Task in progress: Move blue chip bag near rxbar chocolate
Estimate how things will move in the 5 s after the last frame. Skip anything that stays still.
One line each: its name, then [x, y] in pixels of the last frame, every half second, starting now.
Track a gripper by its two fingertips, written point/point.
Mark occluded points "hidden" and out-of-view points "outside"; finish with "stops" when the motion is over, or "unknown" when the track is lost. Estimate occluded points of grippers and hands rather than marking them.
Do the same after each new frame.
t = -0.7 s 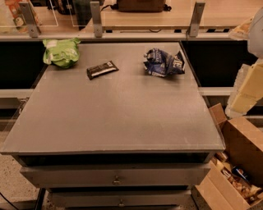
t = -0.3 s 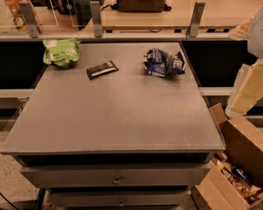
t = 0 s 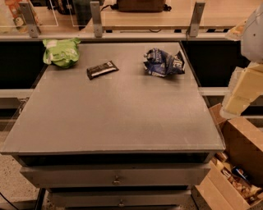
robot gripper: [225, 116]/[226, 36] [213, 110]/[217, 33] [208, 107]/[216, 33] [204, 100]/[216, 31] [199, 96]/[211, 29] [194, 92]/[204, 27] [188, 87]/[198, 25] [180, 84]/[188, 27] [173, 82]/[178, 28] [173, 83]/[178, 32] [174, 77]/[178, 39]

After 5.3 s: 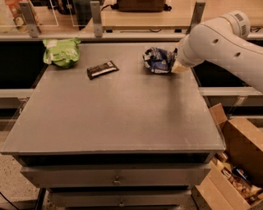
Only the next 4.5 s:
blue chip bag: [162, 60] [160, 57] [159, 57] [155, 55] [144, 52] [131, 46] [118, 40] [112, 42] [106, 46] [108, 56]
robot gripper: [174, 71]/[177, 45] [174, 60]/[174, 49] [173, 55]/[173, 48] [169, 50]/[170, 43] [161, 44]/[162, 38] [148, 38]/[149, 32] [134, 32]/[136, 26] [126, 34]/[128, 28] [120, 38]/[122, 32] [116, 46]/[121, 30]

